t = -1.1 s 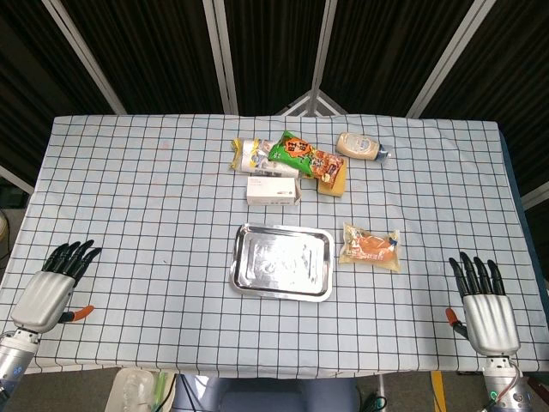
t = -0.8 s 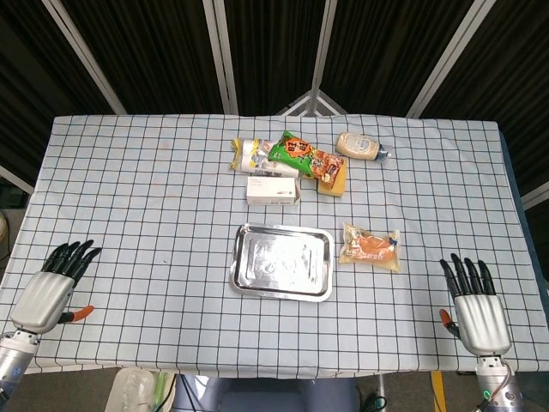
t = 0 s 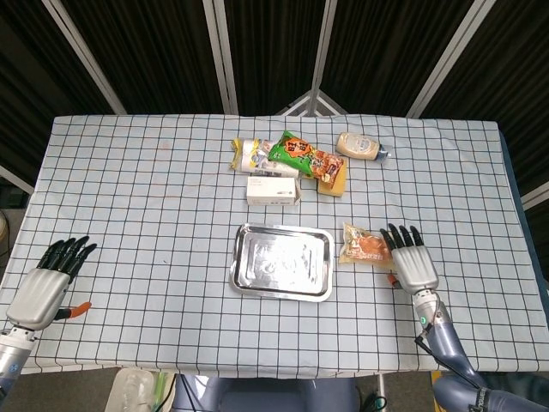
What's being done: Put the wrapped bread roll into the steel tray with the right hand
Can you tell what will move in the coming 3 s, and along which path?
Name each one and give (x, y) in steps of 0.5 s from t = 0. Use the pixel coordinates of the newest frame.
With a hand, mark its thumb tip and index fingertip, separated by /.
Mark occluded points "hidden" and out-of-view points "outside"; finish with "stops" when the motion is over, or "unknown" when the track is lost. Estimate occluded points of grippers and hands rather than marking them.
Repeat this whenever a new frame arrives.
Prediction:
wrapped bread roll: (371, 247) (371, 247) (359, 249) (322, 249) (283, 251) (267, 254) (267, 253)
steel tray: (282, 262) (282, 262) (276, 263) (250, 266) stops
right robot hand: (389, 276)/(382, 230) (377, 264)/(370, 220) (368, 262)/(362, 234) (333, 262)/(324, 233) (292, 263)/(281, 232) (276, 268)/(261, 222) (293, 270)/(281, 222)

